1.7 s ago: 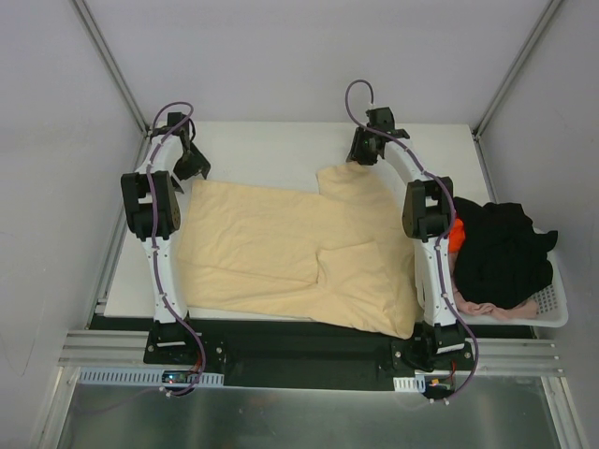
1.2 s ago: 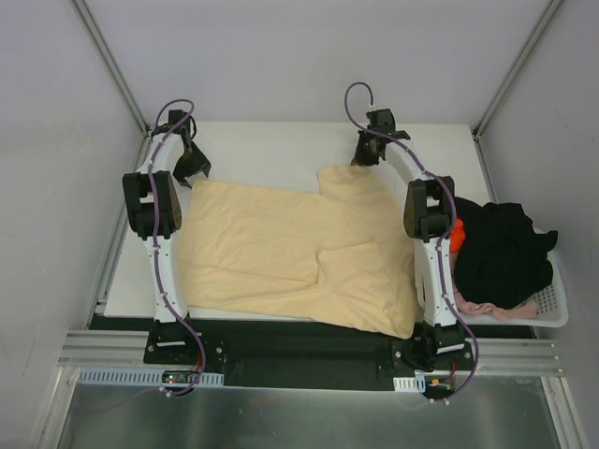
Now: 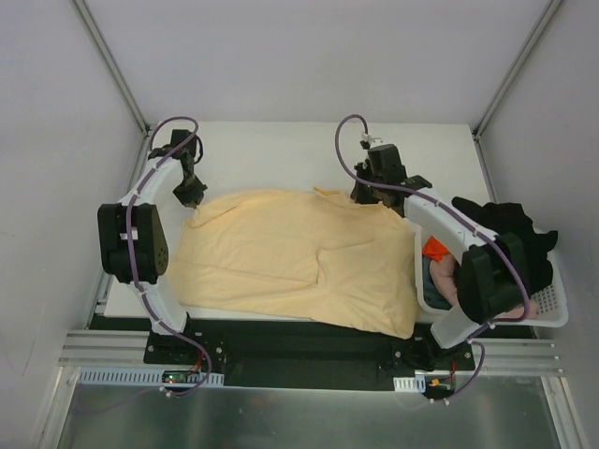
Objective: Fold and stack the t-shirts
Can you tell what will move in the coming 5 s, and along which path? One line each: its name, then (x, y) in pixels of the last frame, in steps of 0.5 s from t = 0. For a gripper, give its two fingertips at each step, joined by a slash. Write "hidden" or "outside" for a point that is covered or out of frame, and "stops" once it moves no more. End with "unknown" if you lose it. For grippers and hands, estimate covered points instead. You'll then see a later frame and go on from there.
pale yellow t-shirt: (301, 257) (300, 267) (298, 273) (297, 276) (296, 277) (296, 277) (296, 277) (296, 277) (296, 277) (294, 267) (290, 251)
robot's left gripper: (195, 206)/(195, 205) (186, 214)/(186, 214) (177, 213)/(178, 213) (176, 230)/(176, 230) (172, 251)/(180, 245) (167, 252)/(193, 229) (185, 253)/(211, 233) (185, 254)/(212, 235) (195, 252)/(221, 233) (196, 262)/(222, 243) (207, 265)/(232, 245)
robot's right gripper: (354, 195)/(354, 195) (386, 215)/(386, 215) (394, 229)/(394, 229) (391, 257)/(391, 257) (387, 291)/(389, 291) (369, 295)/(397, 294) (341, 299)/(367, 295) (337, 318)/(363, 316) (343, 285)/(371, 287) (347, 256)/(373, 267) (333, 184)/(356, 196)

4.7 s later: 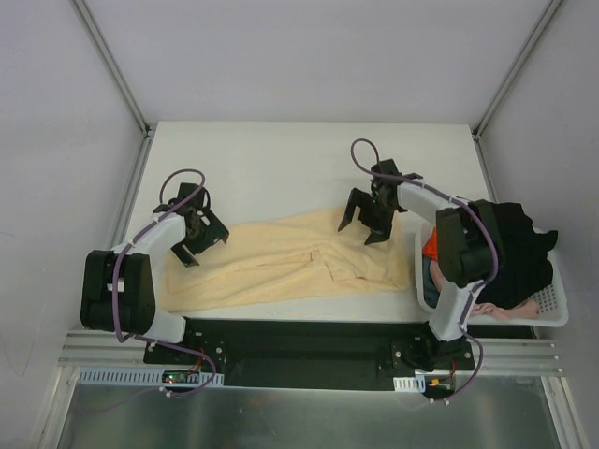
pale yellow t-shirt: (293, 260) (289, 244) (287, 234) (288, 228) (305, 212) (323, 208) (330, 206) stops
robot's left gripper: (198, 262)/(223, 242) (210, 274)/(234, 252) (211, 270)/(237, 251) (226, 286)/(256, 273) (280, 271)/(311, 265) (321, 267)/(353, 265) (267, 261)/(299, 264) (291, 266)/(318, 275) (310, 271)/(334, 281) (318, 279)/(335, 285) (327, 284)/(331, 285)
robot's right gripper: (340, 229)/(365, 241) (332, 179)/(355, 191) (319, 217)/(347, 219) (309, 239)/(336, 245) (332, 183)/(355, 193) (345, 165)/(368, 174) (354, 224)/(380, 235) (344, 275)/(365, 285) (344, 301)/(356, 307) (342, 305)/(350, 309) (342, 307)/(349, 311)

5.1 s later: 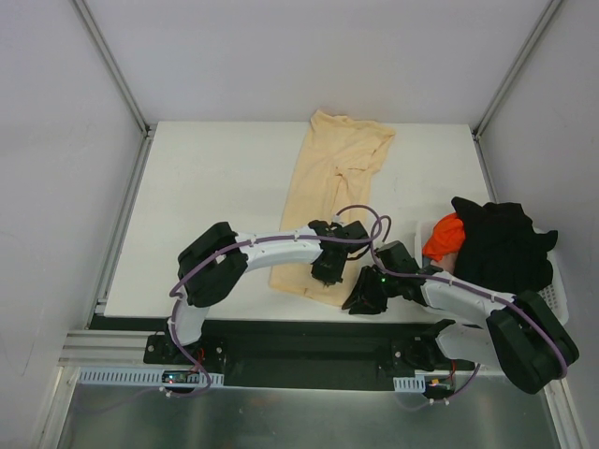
robot's left gripper: (328, 283)/(328, 284) (315, 277)/(316, 278) (297, 269)/(297, 269) (296, 258)/(296, 258) (287, 258)/(288, 258) (282, 261)/(283, 262) (279, 260)/(280, 260) (279, 261)/(280, 261) (274, 260)/(275, 261) (274, 261)/(276, 262) (285, 264)/(286, 264)
robot's right gripper: (342, 307)/(349, 311) (343, 308)/(348, 311) (342, 301)/(349, 304) (331, 270)/(335, 271) (273, 270)/(274, 270) (260, 266)/(263, 268) (259, 268)/(264, 271) (274, 277)/(277, 278) (265, 276)/(267, 276) (265, 275)/(270, 277) (287, 278)/(295, 280)

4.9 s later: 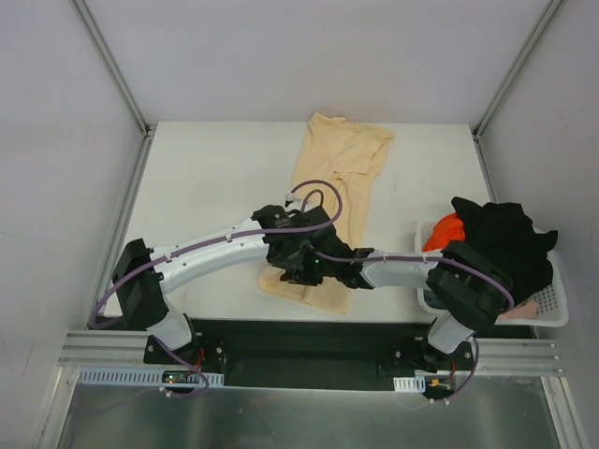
pale yellow t-shirt: (328, 210) (329, 210) (329, 210) (329, 210) (329, 210) (329, 210) (329, 210) (329, 210) (327, 216) (329, 228) (331, 220)
robot's left gripper: (283, 263)/(284, 264) (295, 273)/(296, 273) (302, 291)/(305, 292) (282, 284)/(315, 294) (246, 283)/(277, 279) (260, 291)/(274, 289) (263, 293)/(268, 292) (270, 292)/(270, 292) (266, 302)/(266, 302) (270, 314)/(271, 314) (287, 270)/(288, 270)
robot's right gripper: (281, 278)/(288, 280) (336, 268)/(352, 273) (367, 256)/(397, 268) (364, 264)/(395, 275) (341, 293)/(369, 298) (334, 296)/(360, 305) (329, 299)/(348, 306) (328, 300)/(345, 306) (335, 318)/(336, 318) (342, 335)/(342, 336) (346, 289)/(346, 289)

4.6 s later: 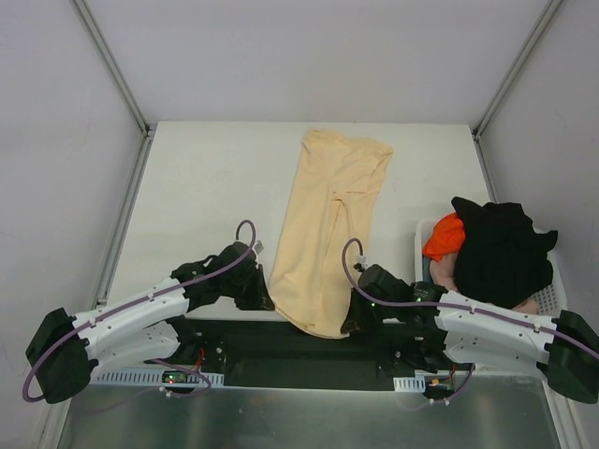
pale yellow t-shirt: (329, 231) (331, 215) (333, 200) (333, 196) (334, 195) (334, 195) (334, 195) (334, 195) (329, 210) (321, 233) (320, 237)
robot's left gripper: (274, 307)/(274, 307) (290, 256)/(291, 256) (295, 212)/(295, 212) (302, 186)/(303, 186) (307, 180)/(308, 180) (304, 187)/(313, 187) (288, 191)/(316, 192) (250, 237)/(281, 233) (230, 257)/(261, 249) (216, 255)/(248, 245) (201, 257)/(230, 239)
robot's right gripper: (343, 330)/(343, 330) (348, 275)/(349, 275) (357, 235)/(358, 235) (363, 212)/(364, 212) (362, 202)/(363, 202) (364, 204)/(367, 205) (356, 196)/(379, 210) (313, 214)/(339, 218) (291, 243)/(317, 242) (274, 287)/(299, 274) (297, 314)/(309, 288)

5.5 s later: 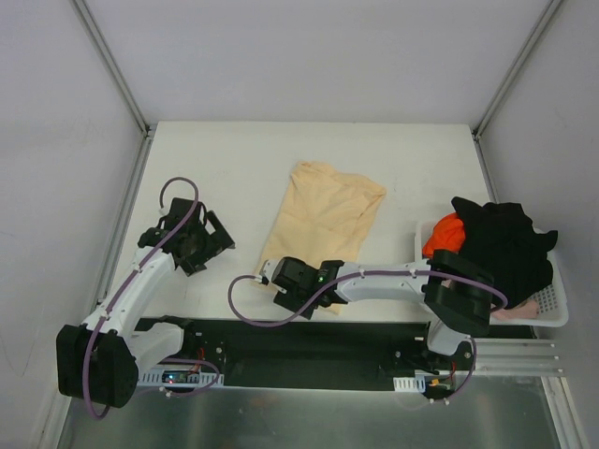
pale yellow t-shirt: (320, 237) (319, 241) (314, 260) (311, 267) (318, 257) (323, 252) (324, 252) (325, 252) (324, 252) (322, 252) (320, 249)
robot's left gripper: (205, 265)/(232, 245) (207, 264)/(233, 244) (203, 262)/(229, 242) (200, 259)/(226, 238) (202, 254)/(227, 234) (203, 250)/(229, 231) (206, 250)/(232, 231) (217, 246)/(242, 227) (274, 233)/(300, 224) (282, 256)/(308, 246) (274, 264)/(301, 254)
robot's right gripper: (302, 308)/(309, 290) (305, 295)/(306, 295) (289, 324)/(289, 324) (293, 292)/(293, 292) (326, 253)/(327, 253) (338, 225)/(338, 225) (346, 224)/(349, 223) (349, 218)/(377, 212) (343, 235)/(369, 239) (336, 244)/(362, 250) (328, 229)/(355, 228)

